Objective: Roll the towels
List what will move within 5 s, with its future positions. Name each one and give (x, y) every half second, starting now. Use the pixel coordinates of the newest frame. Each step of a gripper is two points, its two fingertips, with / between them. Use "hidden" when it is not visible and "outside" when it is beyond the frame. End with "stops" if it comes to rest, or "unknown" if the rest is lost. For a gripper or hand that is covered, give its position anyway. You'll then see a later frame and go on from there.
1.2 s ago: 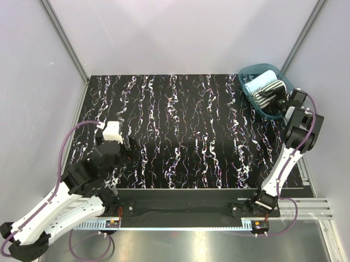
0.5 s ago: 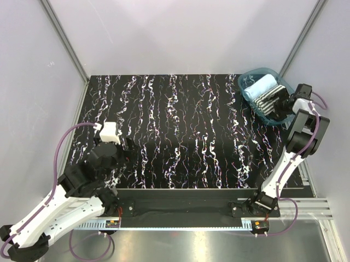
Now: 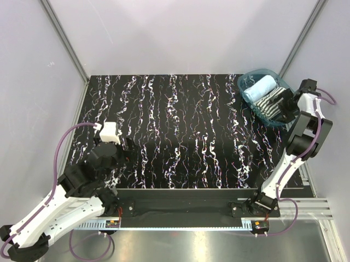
robot's left gripper: (117, 145)/(138, 146) (117, 145)/(138, 146) (116, 145)/(137, 145) (113, 143)/(133, 143) (112, 134)/(133, 133) (95, 139)/(114, 133) (98, 134)/(117, 129) (99, 131)/(118, 127) stops
robot's right gripper: (269, 106)/(278, 120) (274, 100)/(284, 114) (261, 82)/(273, 93) (223, 106)/(237, 108) (188, 134)/(206, 127) (208, 136)/(229, 132) (220, 128)/(240, 128) (243, 121)/(260, 129) (258, 129)/(273, 139) (250, 124)/(266, 131) (246, 120)/(262, 125)

